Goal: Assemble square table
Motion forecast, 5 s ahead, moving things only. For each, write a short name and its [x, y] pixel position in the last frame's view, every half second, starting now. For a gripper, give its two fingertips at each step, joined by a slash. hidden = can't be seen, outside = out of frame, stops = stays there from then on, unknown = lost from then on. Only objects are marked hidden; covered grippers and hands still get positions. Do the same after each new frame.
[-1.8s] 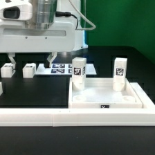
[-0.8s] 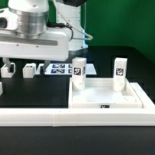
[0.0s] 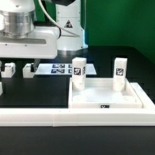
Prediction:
white table leg: [29, 70] [29, 70] [29, 70] [29, 70] [29, 70] [29, 70] [29, 70] [30, 70] [32, 69] [35, 67] [38, 64]
gripper: [4, 70]/[29, 71] [9, 67]/[33, 67] [11, 66]/[34, 66] [16, 68]/[37, 67] [18, 68]/[39, 67] [16, 69]/[37, 69] [19, 71]/[39, 70] [20, 71]/[40, 70] [25, 71]/[36, 71] [27, 71]/[36, 71] [33, 67]/[43, 65]

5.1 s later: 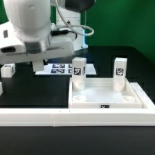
white table leg: [38, 64] [35, 63] [32, 62] [24, 63] [30, 63] [43, 63] [46, 64] [77, 60] [89, 63] [101, 65] [102, 67]
gripper: [33, 66]/[42, 64] [30, 68]/[40, 66] [27, 65]/[39, 64] [20, 62]/[32, 62] [20, 60]/[33, 61] [42, 60]/[54, 61] [40, 61]/[52, 62] [68, 57]/[82, 56] [73, 57]/[86, 56] [92, 61]/[105, 60] [95, 64]/[109, 64]

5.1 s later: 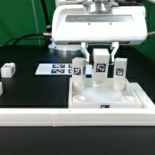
white table leg: [100, 67] [110, 69] [120, 72] [125, 75] [129, 77] [129, 79] [131, 81] [130, 83] [127, 83] stops
gripper: [94, 64]/[107, 63] [106, 66]/[120, 65] [111, 67]/[125, 66] [120, 69]/[133, 68] [122, 74]/[134, 73] [122, 75]/[135, 74] [125, 78]/[137, 77] [124, 81]/[136, 80] [124, 81]/[136, 80] [116, 82]/[143, 80] [115, 73]/[143, 71]

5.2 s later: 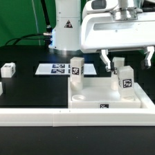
white table leg: [126, 83] [126, 83] [127, 83] [127, 83] [127, 83] [130, 83] [130, 83] stops
gripper: [114, 69]/[142, 67] [111, 74]/[140, 70] [112, 77]/[140, 72] [118, 77]/[134, 74] [120, 76]/[132, 75] [123, 76]/[137, 76] [125, 75]/[136, 77] [127, 75]/[135, 78] [128, 75]/[135, 79] [122, 75]/[144, 80] [119, 76]/[147, 78]

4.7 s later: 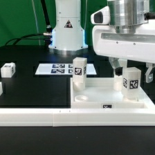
gripper: [120, 75]/[145, 80] [118, 77]/[147, 78] [117, 78]/[147, 76] [120, 78]/[143, 76] [125, 77]/[138, 76] [124, 77]/[137, 77] [127, 76]/[137, 78] [128, 76]/[135, 79] [128, 76]/[137, 80] [122, 75]/[145, 80] [119, 77]/[148, 78]

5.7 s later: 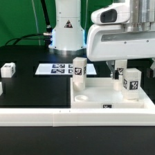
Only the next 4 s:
gripper: [119, 78]/[147, 76] [126, 78]/[138, 76] [125, 77]/[138, 77] [126, 76]/[138, 78] [127, 76]/[136, 79] [121, 75]/[144, 79] [120, 76]/[150, 78] [120, 78]/[149, 77] [118, 80]/[144, 77]

